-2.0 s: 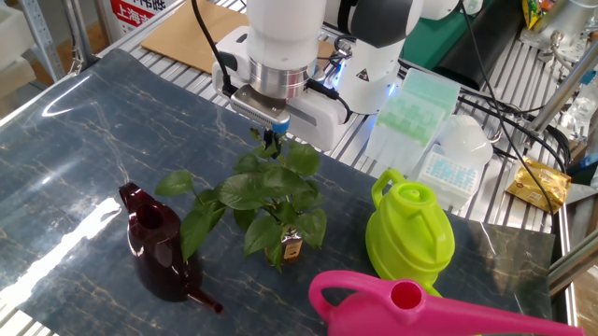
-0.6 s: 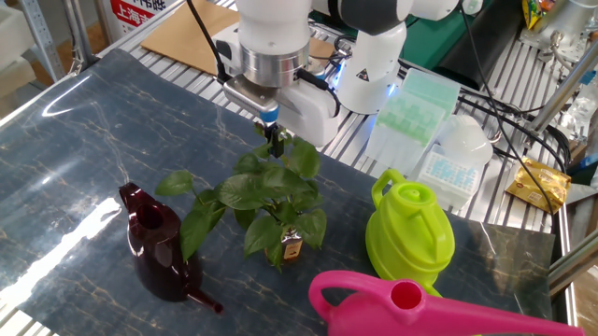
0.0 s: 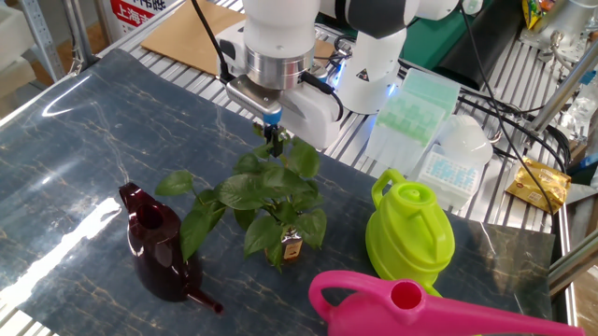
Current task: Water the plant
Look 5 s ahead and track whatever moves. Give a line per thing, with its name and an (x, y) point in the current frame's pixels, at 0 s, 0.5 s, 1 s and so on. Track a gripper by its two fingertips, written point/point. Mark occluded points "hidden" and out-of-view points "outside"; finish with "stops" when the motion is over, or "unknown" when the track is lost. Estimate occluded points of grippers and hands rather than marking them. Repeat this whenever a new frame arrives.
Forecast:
robot gripper: (269, 150)/(277, 156) (262, 143)/(286, 162) (254, 137)/(294, 168) (251, 128)/(294, 160) (249, 120)/(294, 153) (244, 114)/(290, 148) (229, 114)/(274, 150) (217, 115)/(261, 152) (212, 115)/(254, 154) (209, 116)/(246, 157) (211, 116)/(243, 158)

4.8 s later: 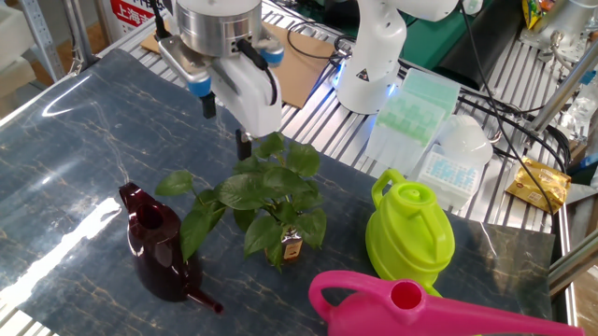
robot gripper: (209, 117)/(244, 158) (213, 116)/(241, 160) (221, 114)/(235, 161) (217, 114)/(221, 162) (213, 114)/(207, 162) (196, 116)/(181, 164) (174, 120)/(151, 168) (162, 125)/(134, 172) (154, 130)/(123, 175) (147, 134)/(112, 178) (143, 140)/(107, 182)

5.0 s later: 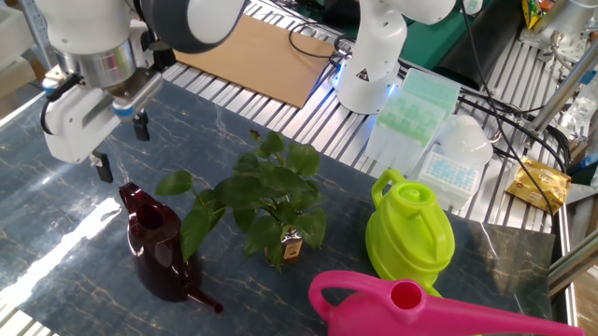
robot gripper: (143, 140)/(107, 182) (144, 146)/(107, 187) (144, 148)/(107, 188) (148, 147)/(107, 187) (149, 148)/(107, 187) (150, 160)/(109, 198) (151, 172)/(110, 209) (152, 178)/(112, 215) (152, 181)/(114, 215) stops

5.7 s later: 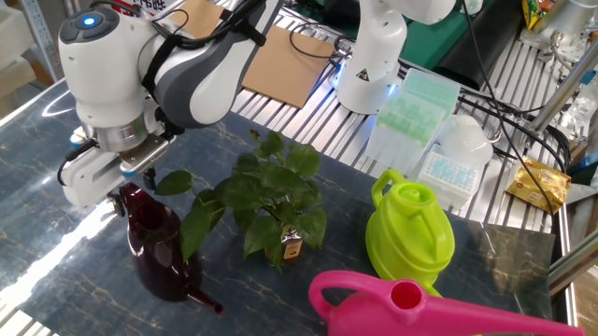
dark red watering can: (163, 249) (172, 243) (172, 243) (163, 240) (145, 231) (139, 227) (133, 220) (124, 209) (124, 196) (128, 185) (130, 177)
robot gripper: (151, 189)/(122, 216) (144, 192)/(129, 207) (144, 192)/(129, 207) (141, 189)/(124, 206) (132, 178)/(112, 198) (126, 174)/(105, 195) (119, 166)/(97, 188) (107, 153)/(85, 174) (105, 138)/(84, 160) (109, 126)/(90, 149) (109, 115)/(91, 140)

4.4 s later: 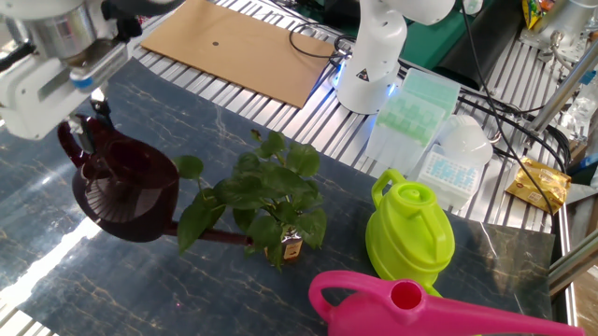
dark red watering can: (128, 187) (129, 179) (131, 169) (134, 161) (135, 160) (134, 160) (135, 157) (133, 147) (130, 129) (127, 108) (124, 86)
robot gripper: (109, 128)/(90, 151) (109, 117)/(90, 142) (109, 105)/(92, 132) (111, 96)/(94, 123) (111, 94)/(95, 121) (111, 94)/(95, 121) (111, 94)/(96, 121) (108, 84)/(93, 111) (103, 63)/(89, 90) (100, 39)/(84, 65) (96, 15)/(79, 40)

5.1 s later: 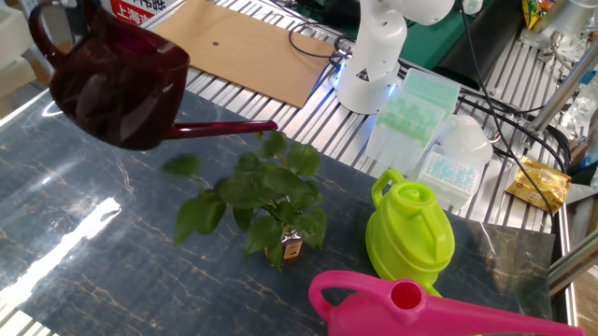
dark red watering can: (123, 82) (133, 77) (137, 74) (140, 68) (141, 69) (144, 69) (149, 68) (147, 67) (147, 66) (153, 63) (158, 61)
robot gripper: (95, 10)/(79, 35) (107, 6)/(91, 28) (115, 4)/(98, 25) (122, 0)/(107, 17) (124, 0)/(108, 16) (128, 0)/(112, 15) (134, 0)/(118, 14) (134, 0)/(117, 13) (134, 0)/(118, 11) outside outside

